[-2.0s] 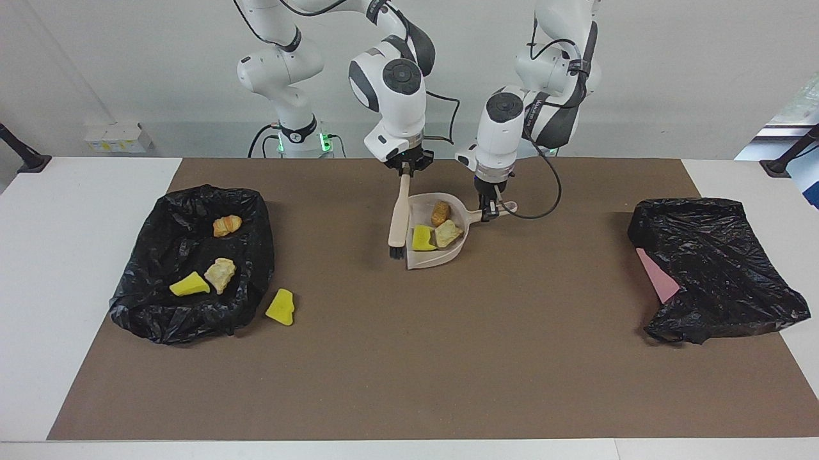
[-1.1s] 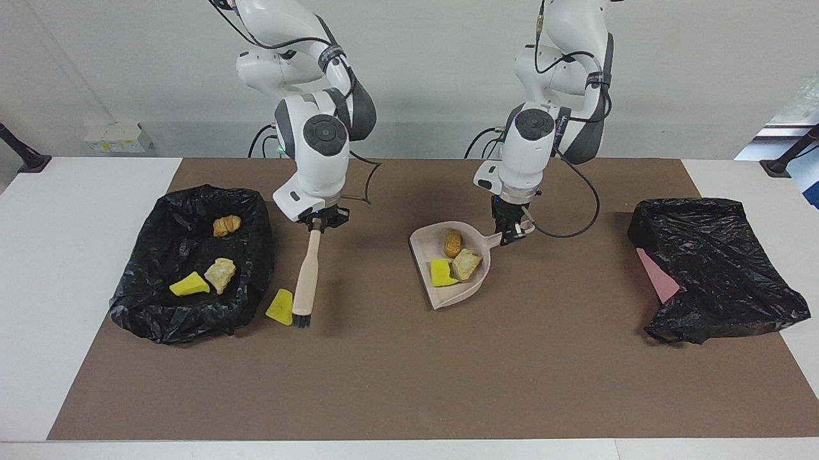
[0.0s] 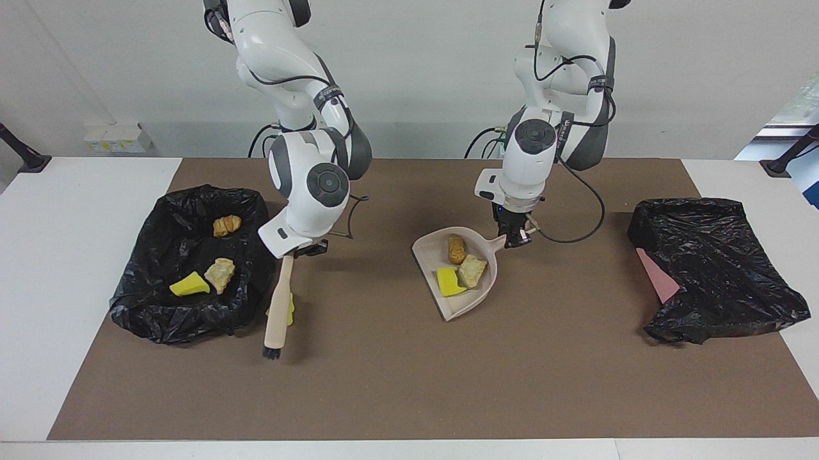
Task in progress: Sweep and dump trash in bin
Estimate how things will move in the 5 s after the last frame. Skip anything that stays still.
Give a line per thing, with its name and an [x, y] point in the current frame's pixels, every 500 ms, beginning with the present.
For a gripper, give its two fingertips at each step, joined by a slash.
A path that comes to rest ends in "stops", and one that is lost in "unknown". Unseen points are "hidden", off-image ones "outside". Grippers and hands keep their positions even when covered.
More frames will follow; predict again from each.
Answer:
beige hand brush: [279, 305] [269, 301] [277, 300] [343, 283] [402, 265] [417, 252] [417, 244] [411, 245] [390, 254] [383, 250] [408, 221]
beige dustpan: [457, 270] [457, 270] [457, 270] [455, 270] [452, 269] [449, 268] [448, 269] [449, 270] [470, 273] [500, 271] [536, 255]
yellow sponge piece: [280, 307] [281, 307] [285, 305] [351, 287] [410, 268] [425, 254] [419, 255] [420, 254] [441, 255] [470, 249] [509, 232]
yellow sponge piece: [449, 282] [450, 281] [450, 281] [448, 281] [445, 280] [444, 277] [439, 278] [438, 278] [460, 281] [492, 278] [526, 262]
brown nugget: [456, 249] [457, 248] [457, 248] [453, 249] [450, 249] [448, 249] [446, 250] [446, 250] [468, 253] [498, 249] [533, 236]
pale bread chunk: [472, 271] [472, 270] [472, 270] [469, 270] [467, 271] [464, 271] [461, 271] [462, 272] [484, 276] [515, 275] [549, 262]
robot's left gripper: [502, 238]/[508, 247] [501, 235]/[507, 244] [501, 235]/[507, 244] [501, 235]/[507, 244] [495, 239]/[501, 247] [493, 241]/[499, 249] [493, 241]/[498, 249] [491, 242]/[497, 251] [513, 248]/[518, 257] [552, 247]/[559, 257] [584, 241]/[590, 251]
robot's right gripper: [285, 253]/[295, 255] [274, 247]/[284, 249] [279, 247]/[289, 249] [339, 239]/[348, 240] [386, 219]/[395, 218] [395, 208]/[404, 206] [395, 198]/[404, 196] [393, 200]/[403, 198] [372, 212]/[381, 211] [371, 211]/[381, 211] [403, 184]/[411, 184]

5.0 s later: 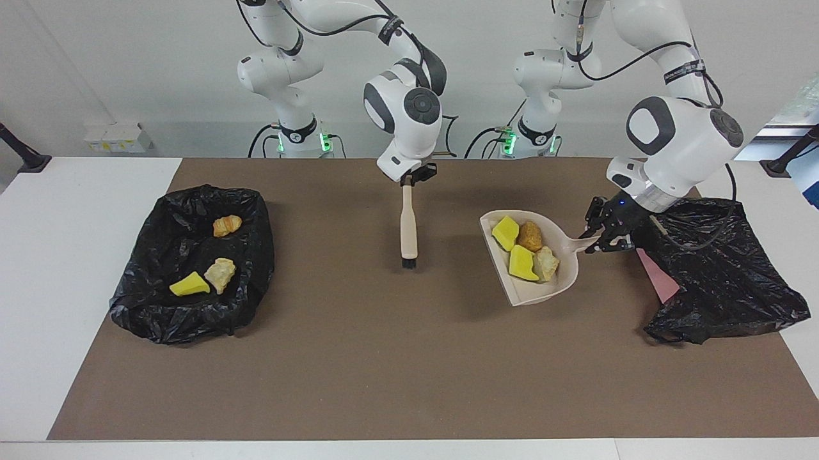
beige hand brush: [408, 222] [410, 207] [411, 198] [413, 197] [413, 197] [413, 197] [409, 198] [404, 200] [403, 201] stops
beige dustpan: [532, 256] [588, 242] [648, 231] [705, 229] [743, 234] [768, 232] [766, 230] [710, 249] [644, 272] [585, 277] [532, 292]
yellow sponge piece: [505, 233] [560, 219] [616, 209] [671, 209] [689, 221] [677, 233] [674, 230] [674, 230] hidden [674, 230] [674, 230]
yellow sponge piece: [522, 263] [579, 250] [637, 240] [691, 237] [709, 251] [695, 271] [691, 276] [691, 276] hidden [691, 276] [691, 276]
brown nugget: [530, 236] [585, 223] [642, 211] [699, 208] [718, 217] [703, 235] [697, 243] hidden [697, 243] stops
pale bread chunk: [545, 263] [602, 250] [662, 238] [720, 233] [740, 242] [722, 262] [713, 272] stops
robot's left gripper: [583, 241]/[589, 252] [630, 225]/[636, 235] [709, 211]/[717, 222] [780, 196]/[788, 206] [817, 199]/outside outside outside [758, 199]/[773, 207] [671, 213]/[685, 219] [581, 217]/[595, 219] [523, 231]/[537, 233]
robot's right gripper: [401, 186]/[410, 186] [404, 166]/[413, 165] [403, 165]/[411, 165] [406, 164]/[414, 164] [405, 164]/[413, 164] [405, 165]/[414, 165] [403, 160]/[411, 160] [399, 163]/[407, 163] [396, 165]/[404, 164] [391, 169]/[404, 168] [378, 183]/[407, 183]

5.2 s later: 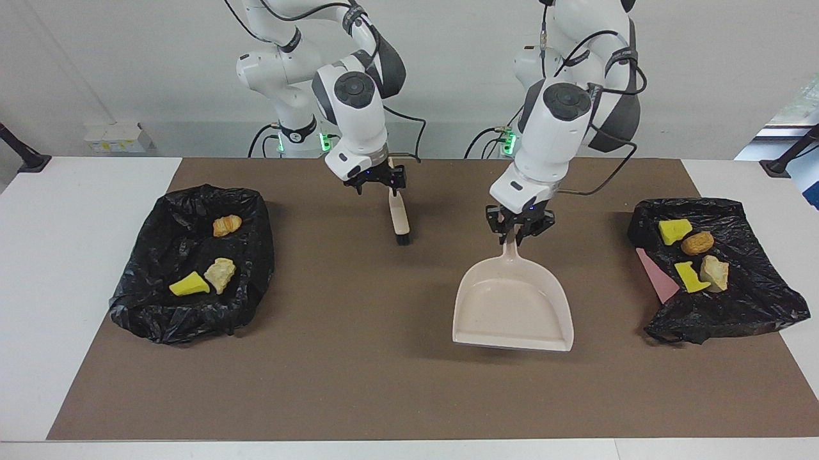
beige dustpan: [513, 299] [474, 316] [448, 321] [436, 326] stops
robot's left gripper: [504, 242]/[517, 243] [462, 262]/[474, 262] [433, 270]/[444, 270] [418, 277]/[448, 277] [458, 278]/[494, 274] [520, 276]/[559, 274] [594, 249]/[637, 251] [625, 214]/[669, 218] [625, 196]/[671, 201] [627, 187]/[673, 191] [627, 186]/[673, 191]
robot's right gripper: [364, 192]/[395, 193] [338, 202]/[372, 205] [315, 213]/[349, 217] [287, 216]/[325, 222] [265, 209]/[305, 217] [254, 197]/[294, 204] [241, 183]/[283, 191] [231, 181]/[272, 190] [229, 181]/[271, 190] stops

